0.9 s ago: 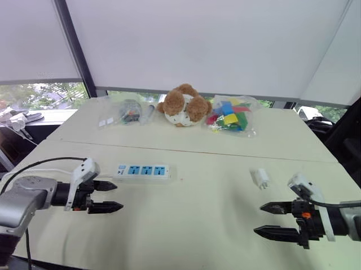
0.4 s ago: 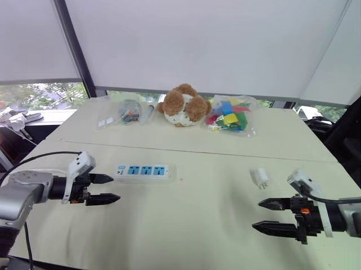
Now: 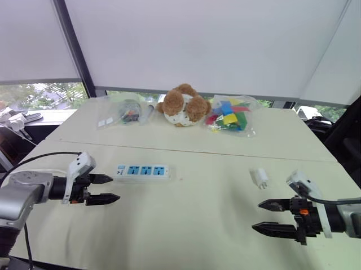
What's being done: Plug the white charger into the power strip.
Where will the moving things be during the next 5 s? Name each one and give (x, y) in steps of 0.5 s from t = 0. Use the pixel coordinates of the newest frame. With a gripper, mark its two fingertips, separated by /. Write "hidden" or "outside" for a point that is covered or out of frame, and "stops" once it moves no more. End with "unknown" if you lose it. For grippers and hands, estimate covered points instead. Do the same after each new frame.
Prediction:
white power strip with blue sockets: (142, 172) (142, 172) (142, 172) (140, 174) (138, 175) (147, 176) (171, 193) (182, 204) stops
white charger: (262, 178) (262, 178) hidden hidden (262, 178) (262, 178) (262, 178) (262, 178) (262, 178) (262, 178) (257, 170)
left gripper: (113, 179)/(120, 197) (111, 157)/(117, 177) (136, 157)/(135, 177) (130, 163)/(131, 184) (123, 168)/(127, 190) (129, 171)/(133, 191) (155, 182)/(154, 206) (164, 189)/(163, 214) (166, 190)/(166, 215) (166, 194)/(167, 219) (165, 194)/(166, 220)
right gripper: (258, 205)/(252, 227) (248, 192)/(241, 213) (210, 187)/(205, 214) (216, 190)/(210, 216) (221, 193)/(214, 218) (233, 186)/(223, 206) (270, 164)/(254, 170) (260, 156)/(254, 160) (257, 165)/(252, 171) (260, 172)/(256, 178) (256, 165)/(252, 171)

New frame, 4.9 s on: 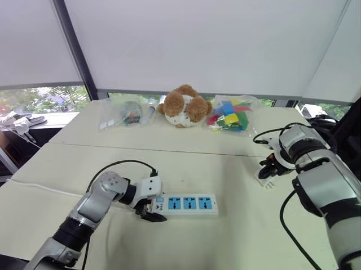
white power strip with blue sockets: (185, 205) (181, 208) (176, 204) (174, 203) (173, 203) (171, 203) (170, 204) (170, 206) (171, 209) (171, 211) (173, 211)
white charger: (264, 178) (228, 140) (204, 179) (196, 188) (191, 190) (191, 193) (190, 195) (191, 197) (192, 200) (193, 204) (195, 205)
left gripper: (165, 195)/(167, 220) (164, 194)/(162, 219) (160, 189)/(157, 214) (159, 188)/(155, 213) (157, 188)/(155, 213) (155, 189)/(152, 214) (154, 190)/(151, 215) (154, 191)/(151, 217) (155, 194)/(152, 219) (156, 196)/(152, 221) (158, 196)/(154, 221)
right gripper: (262, 172)/(259, 178) (230, 137)/(224, 140) (206, 175)/(201, 183) (197, 183)/(193, 192) (192, 185)/(188, 194) (192, 188)/(188, 196) (191, 189)/(187, 198) (192, 192)/(187, 201) (193, 196)/(189, 205) (194, 199)/(190, 209) (200, 202)/(197, 217)

